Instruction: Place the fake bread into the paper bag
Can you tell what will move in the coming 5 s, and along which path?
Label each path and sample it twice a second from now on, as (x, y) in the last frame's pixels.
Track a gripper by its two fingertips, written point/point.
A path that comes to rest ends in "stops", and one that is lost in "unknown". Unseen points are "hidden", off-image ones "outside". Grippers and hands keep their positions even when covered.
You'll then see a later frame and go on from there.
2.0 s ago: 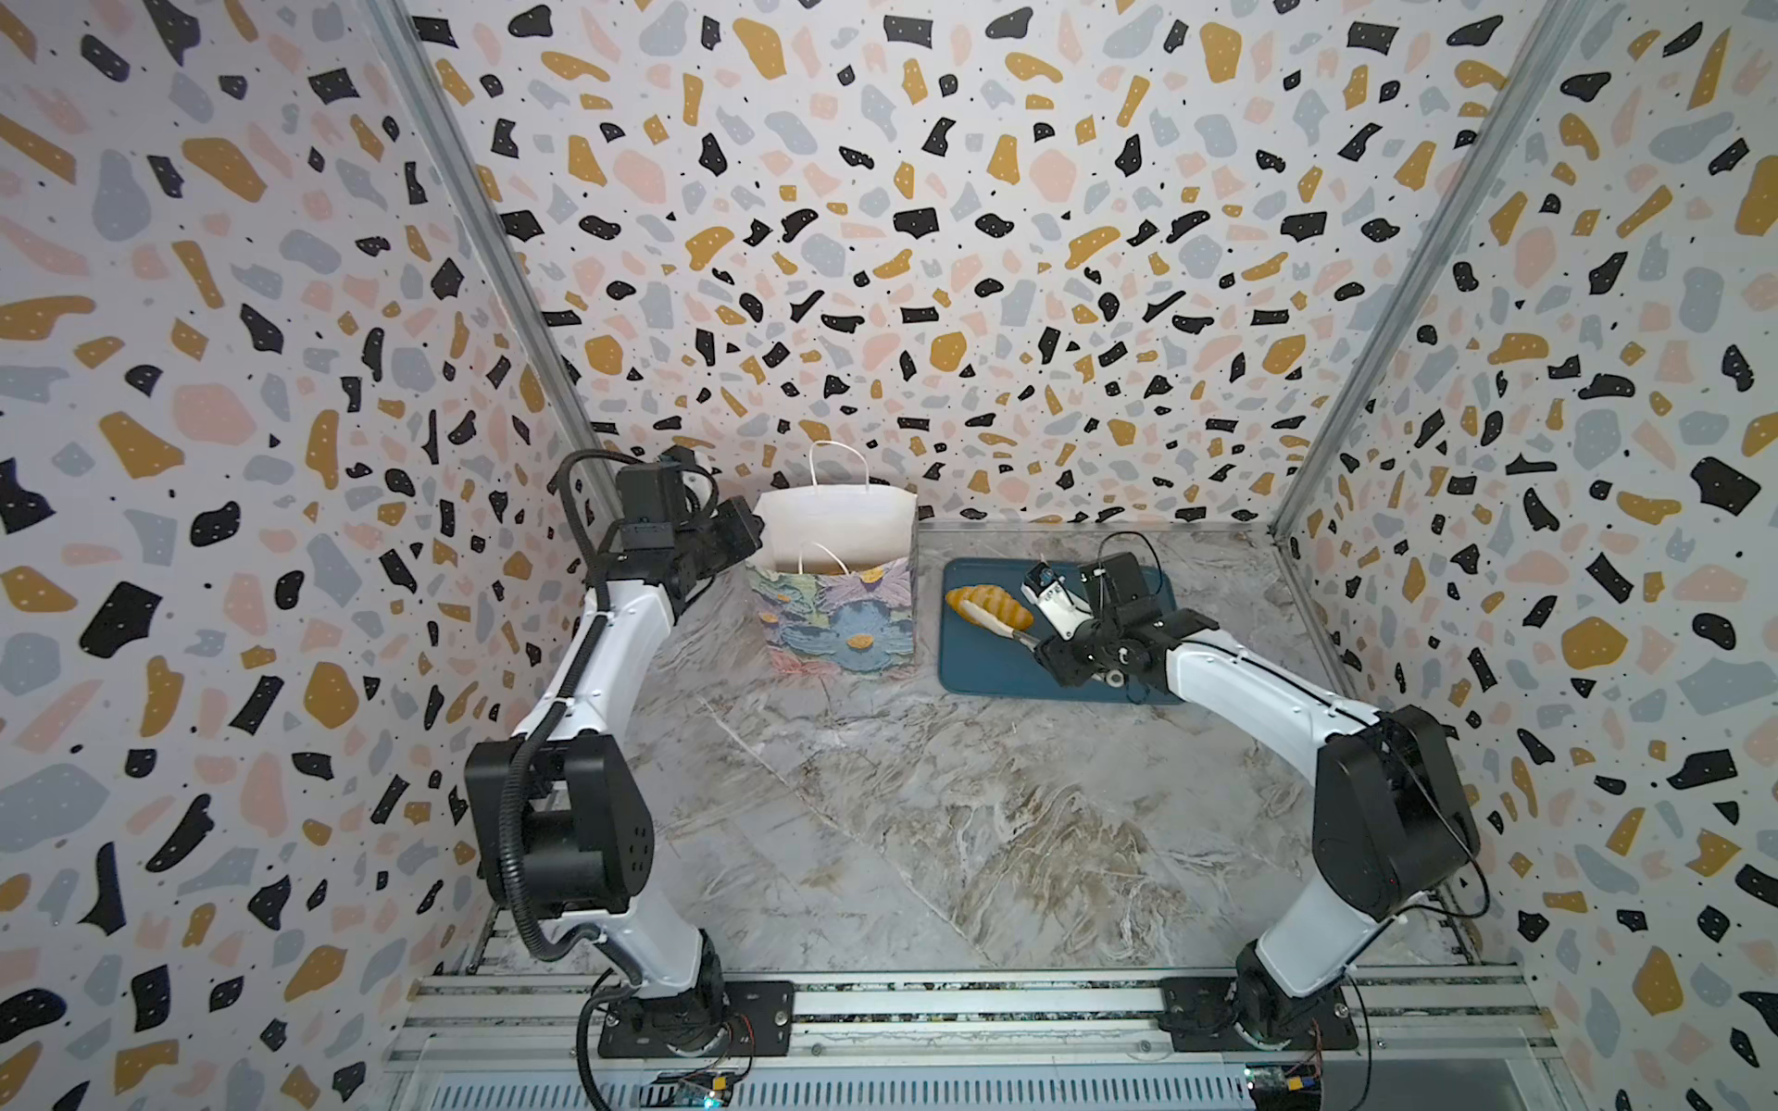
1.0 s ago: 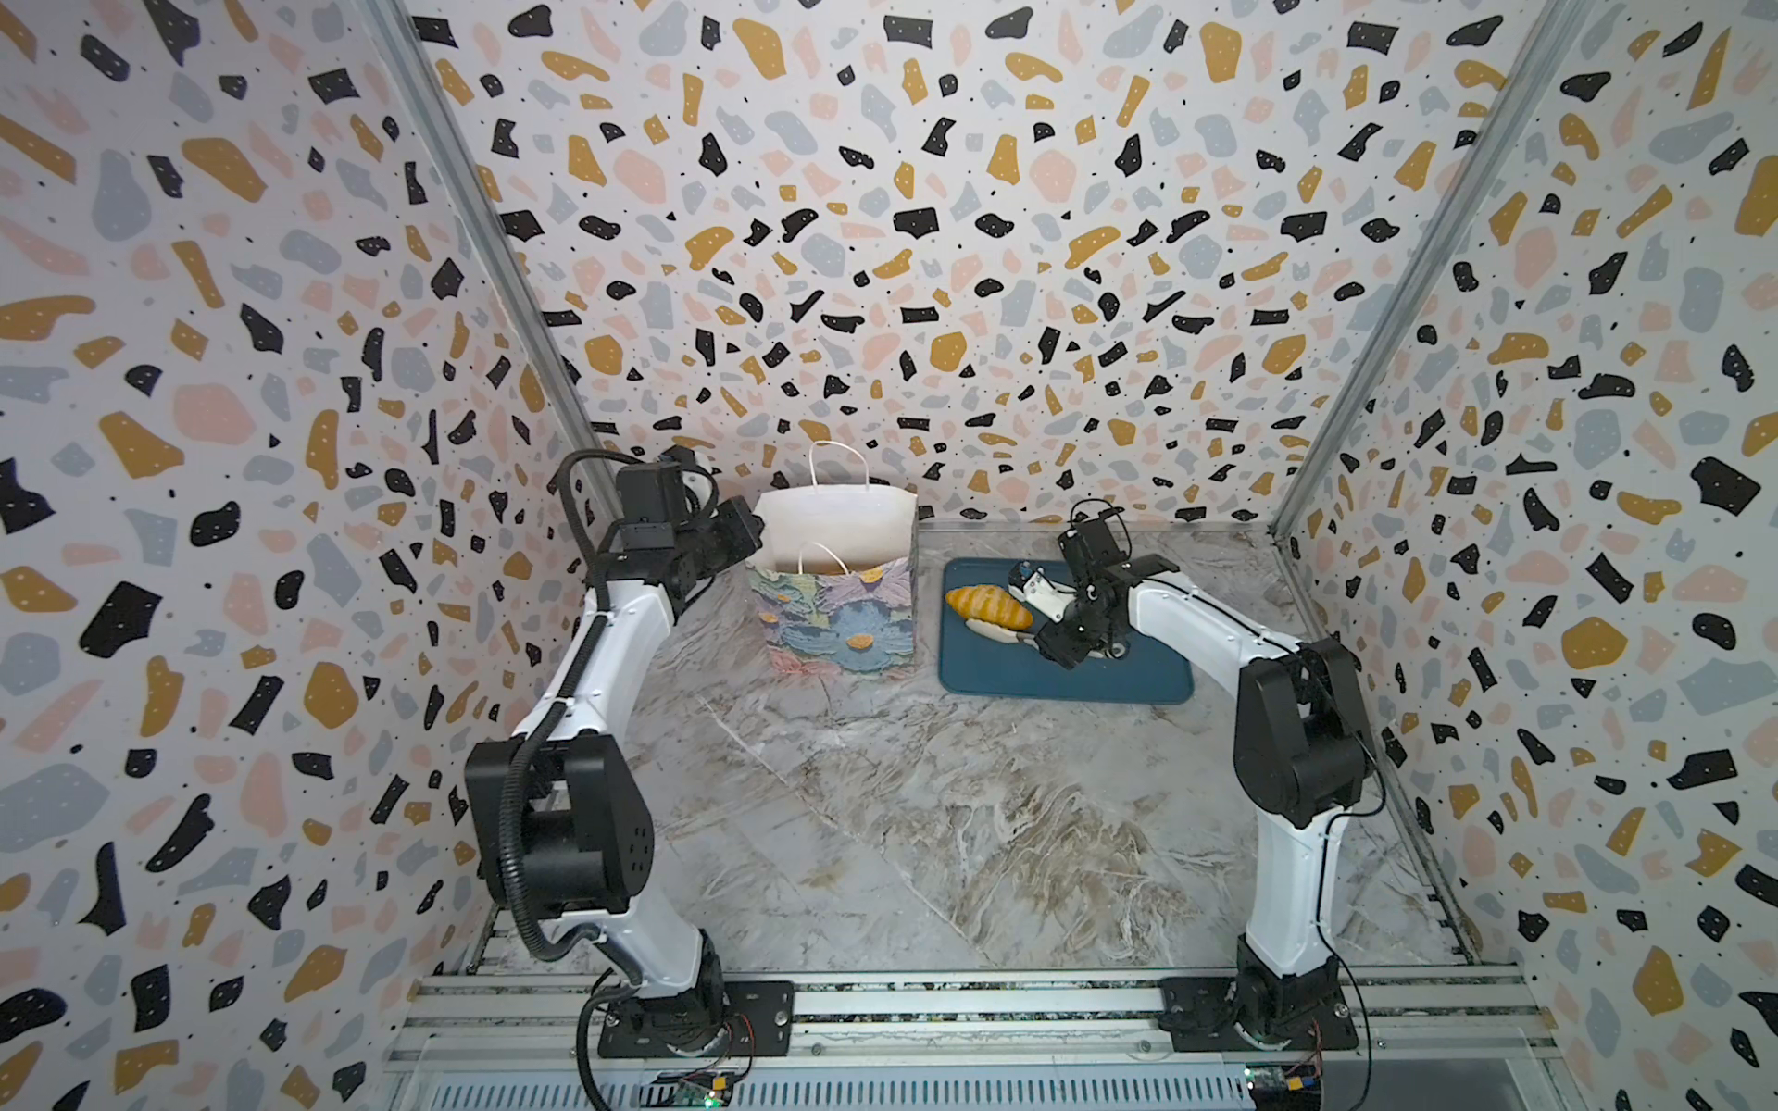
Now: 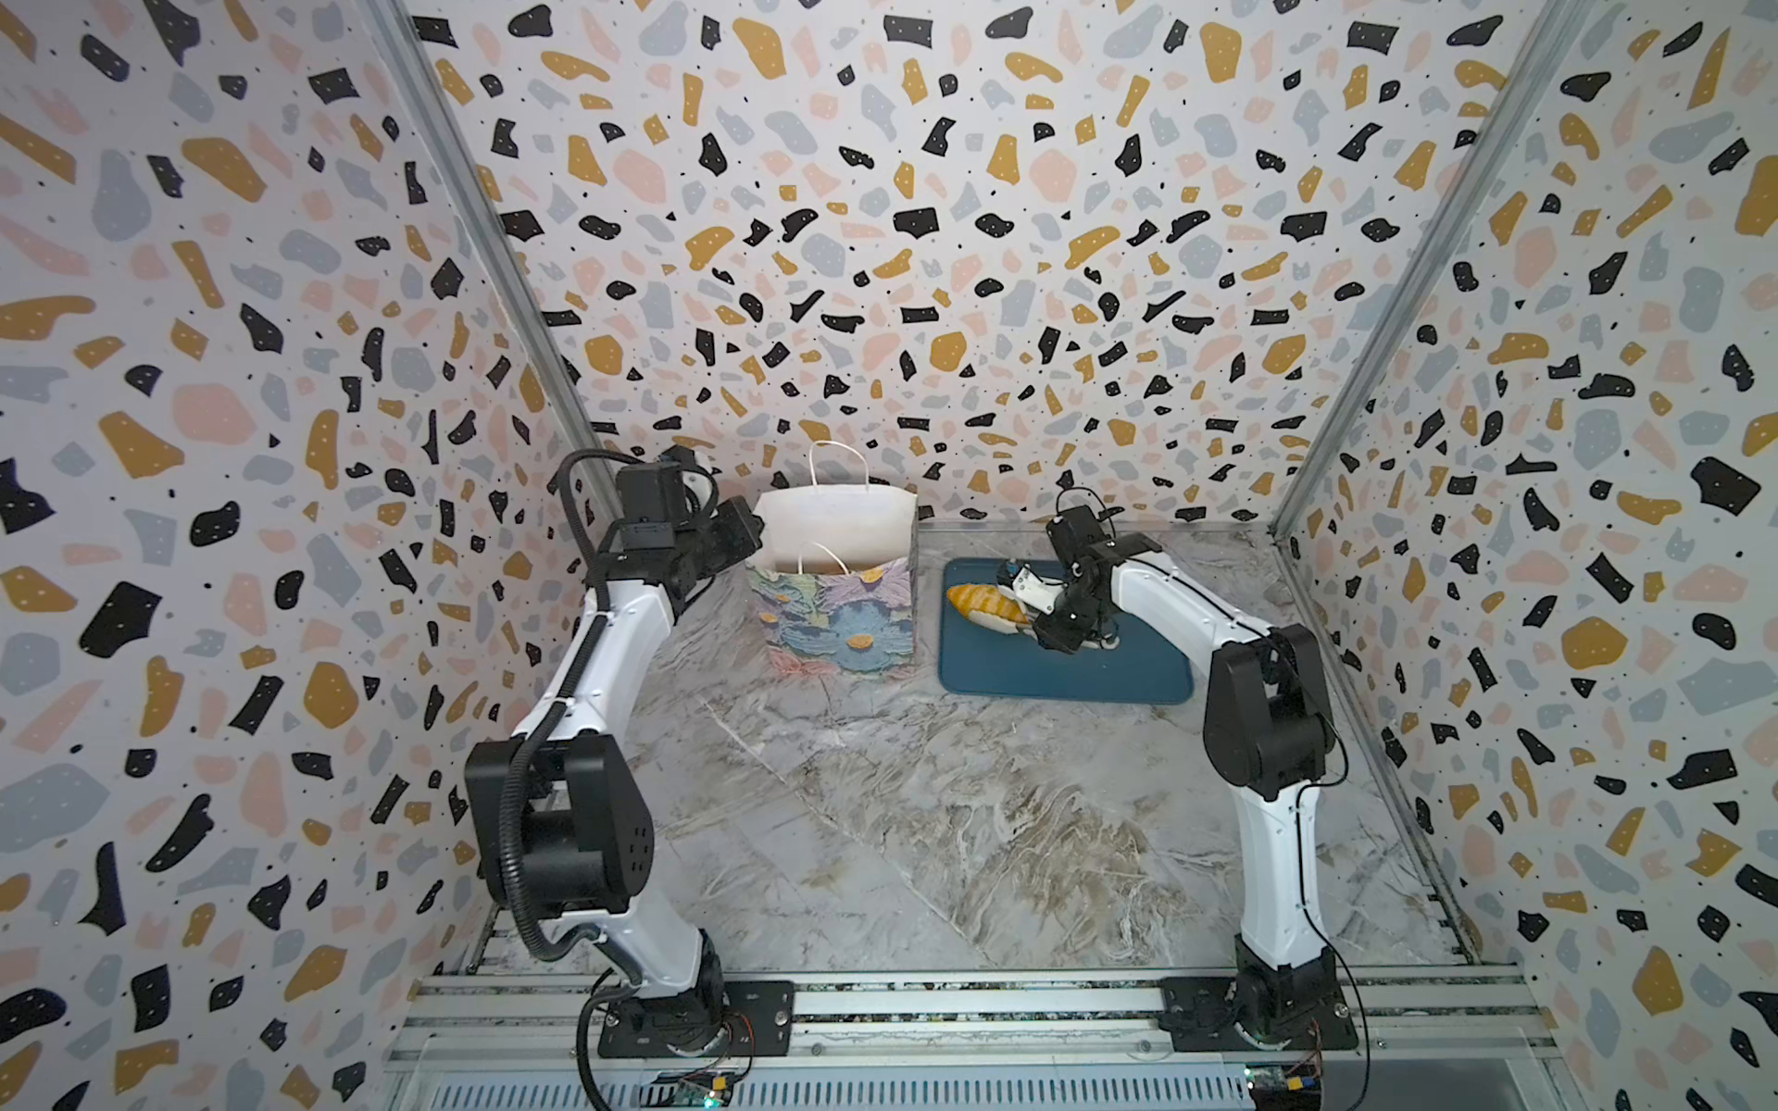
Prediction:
golden fake bread: (989, 603) (989, 603) (994, 600) (997, 584) (983, 528) (948, 497) (902, 465) (839, 477) (822, 518) (811, 549) (800, 558)
white-tipped tongs: (1036, 625) (1039, 630) (1042, 638) (1044, 634) (1029, 598) (997, 575) (960, 545) (904, 551) (889, 563) (889, 566) (908, 558)
robot's right gripper: (1041, 645)/(1052, 630) (1043, 648)/(1051, 637) (1045, 657)/(1055, 646) (1035, 652)/(1047, 645) (1009, 622)/(1021, 615) (984, 599)/(996, 591) (946, 567)/(958, 557) (890, 571)/(902, 559) (876, 586)/(892, 571) (878, 591)/(902, 569) (898, 595)/(923, 573)

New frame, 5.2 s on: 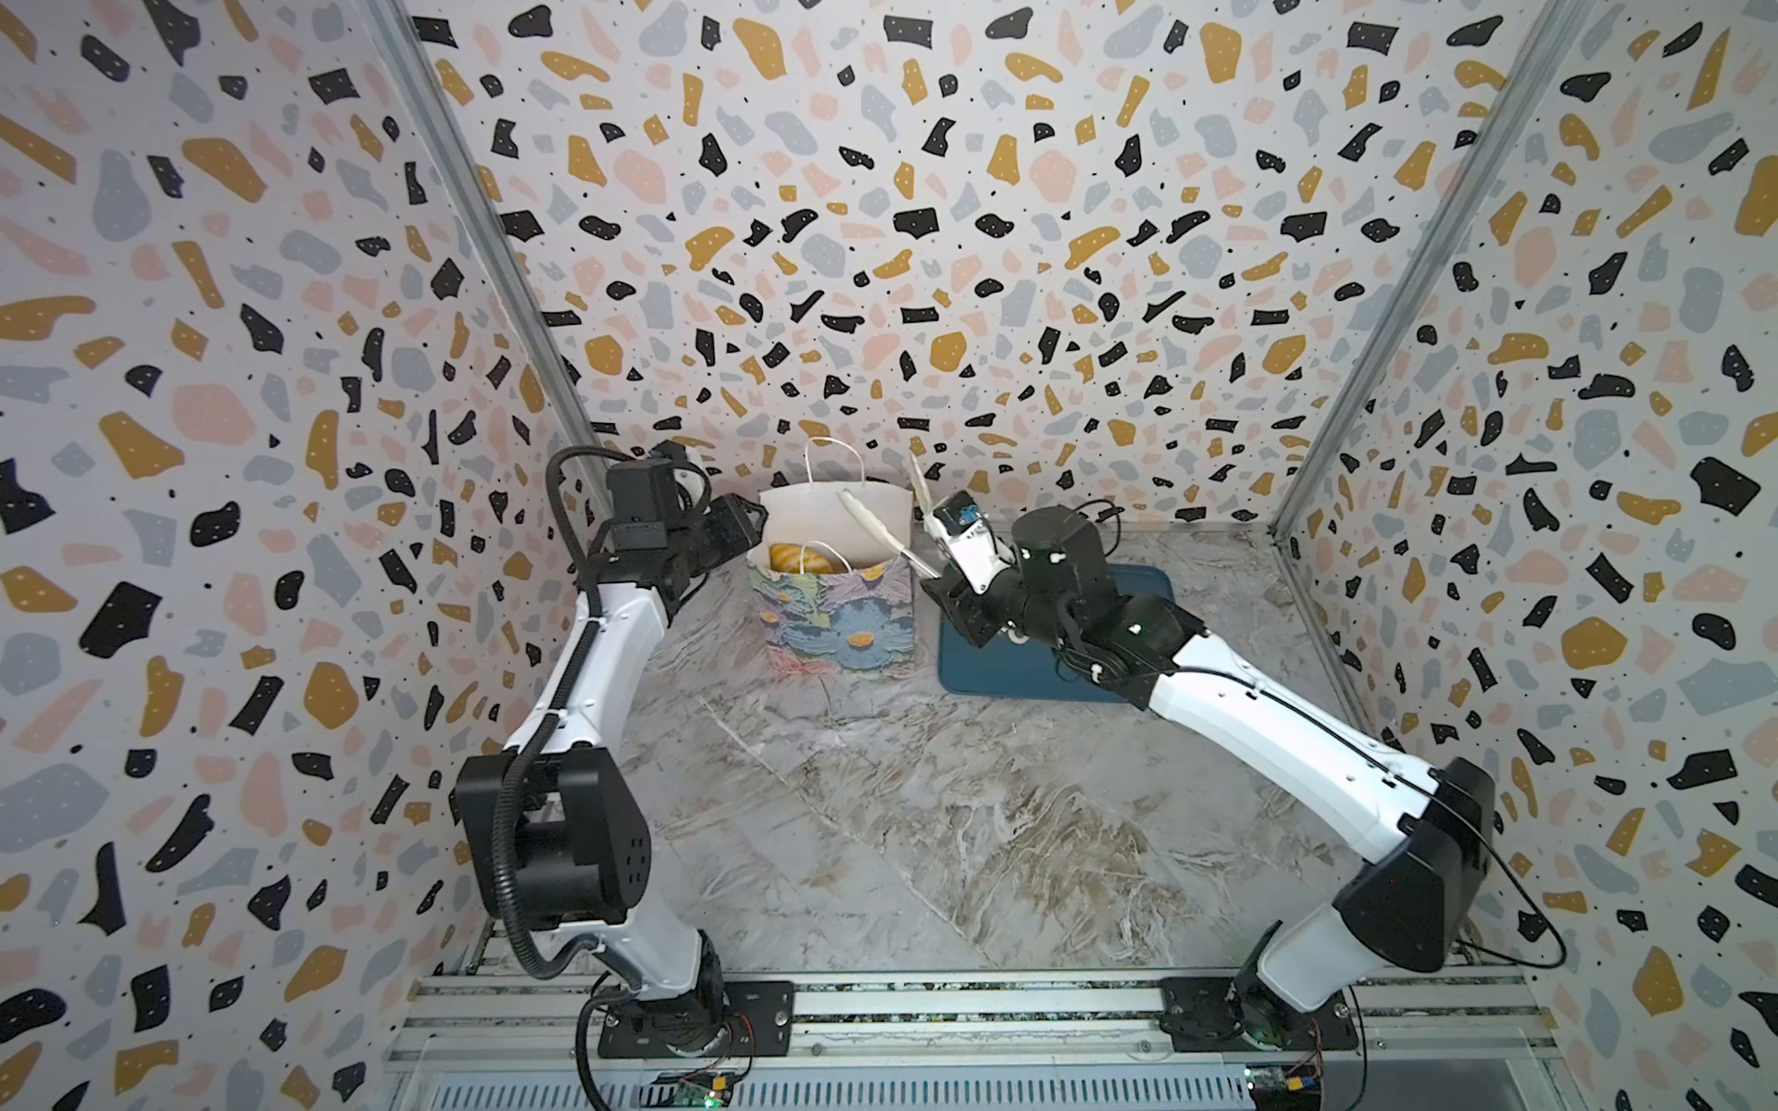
white-tipped tongs: (925, 553) (1072, 543) (1178, 567) (1221, 604) (1231, 632) (1229, 644) stops
robot's left gripper: (747, 521)/(769, 510) (681, 509)/(742, 477) (627, 590)/(691, 548) (620, 650)/(679, 604) (621, 673)/(677, 625) (621, 675)/(677, 627) (621, 674)/(677, 626) (615, 691)/(675, 645) (615, 721)/(681, 682) (626, 724)/(693, 689) (659, 717)/(729, 694)
robot's right gripper: (927, 581)/(954, 558) (1062, 561)/(1092, 549) (1156, 579)/(1189, 574) (1206, 621)/(1238, 621) (1219, 658)/(1250, 661) (1208, 651)/(1236, 655) (1196, 660)/(1244, 668) (1212, 631)/(1276, 647) (1201, 673)/(1267, 688) (1201, 685)/(1269, 700) (1197, 689)/(1266, 702)

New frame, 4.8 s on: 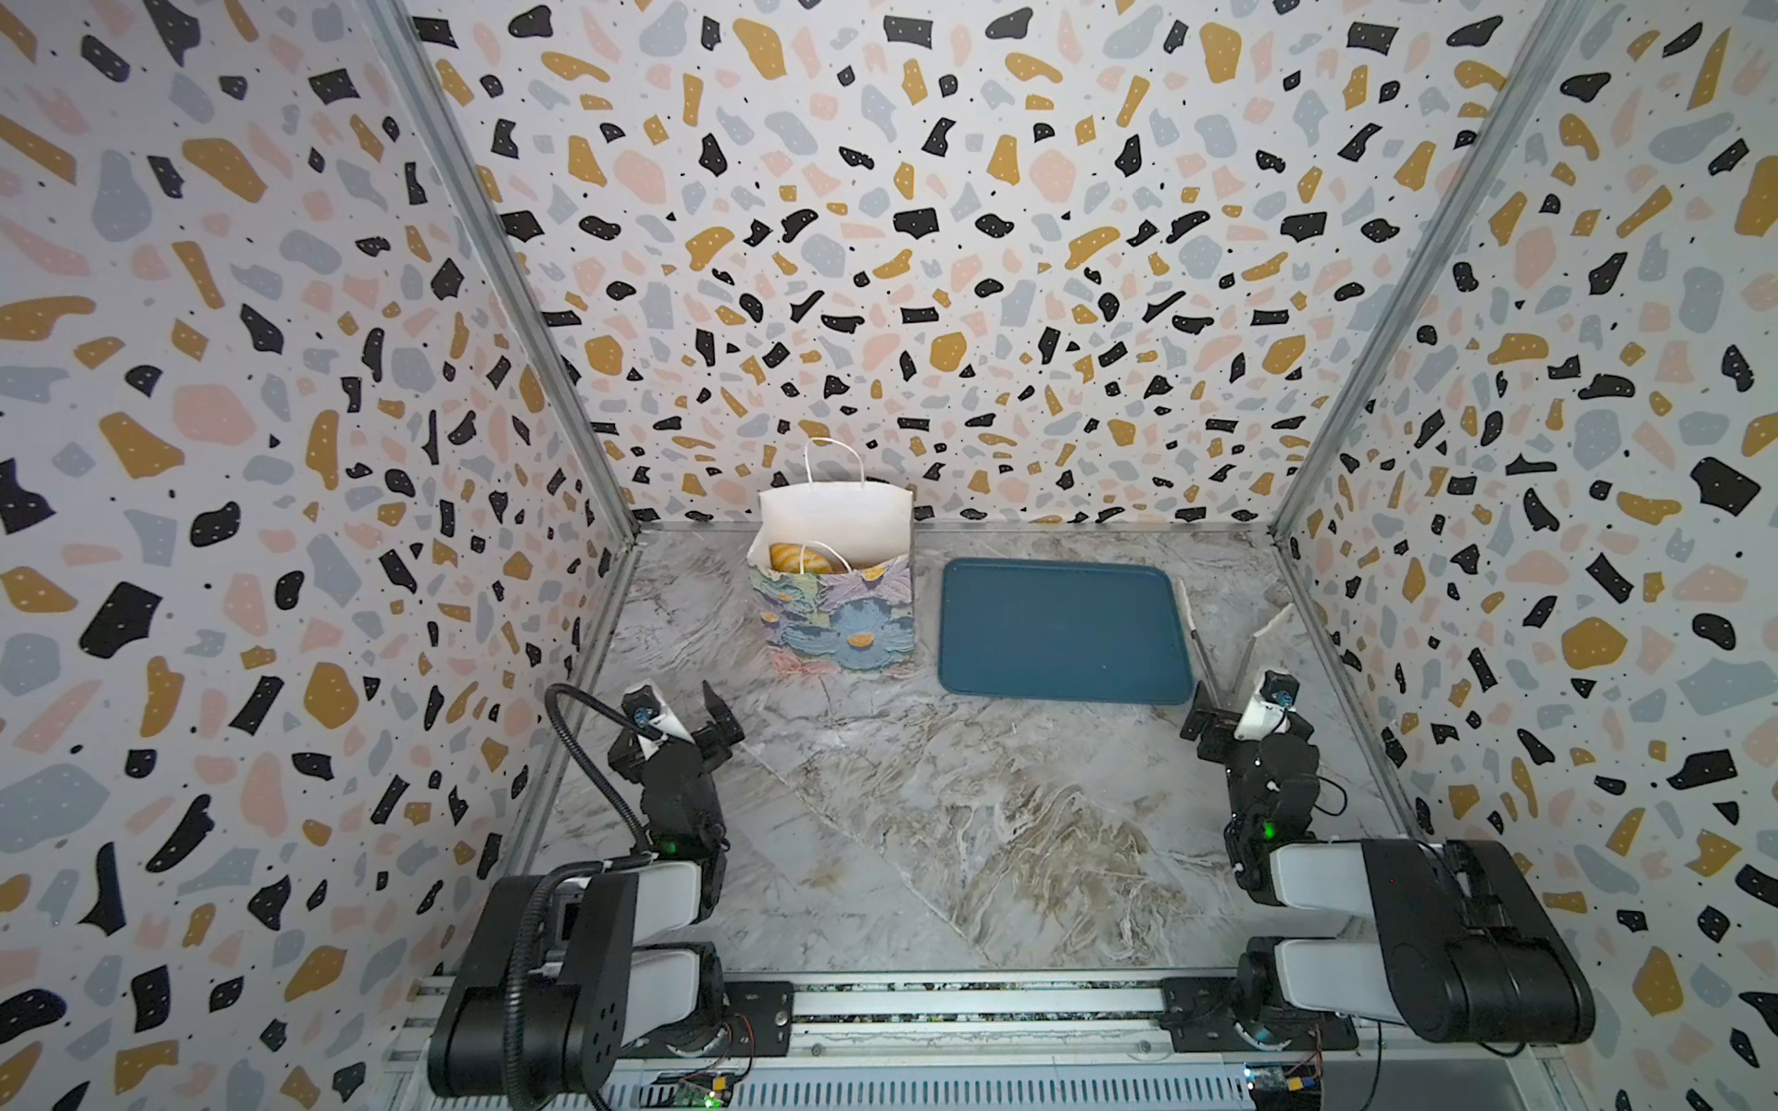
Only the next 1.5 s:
robot's right gripper: (1204, 684)/(1273, 701) (1179, 686)/(1248, 693) (1172, 677)/(1241, 681) (1169, 677)/(1239, 680)

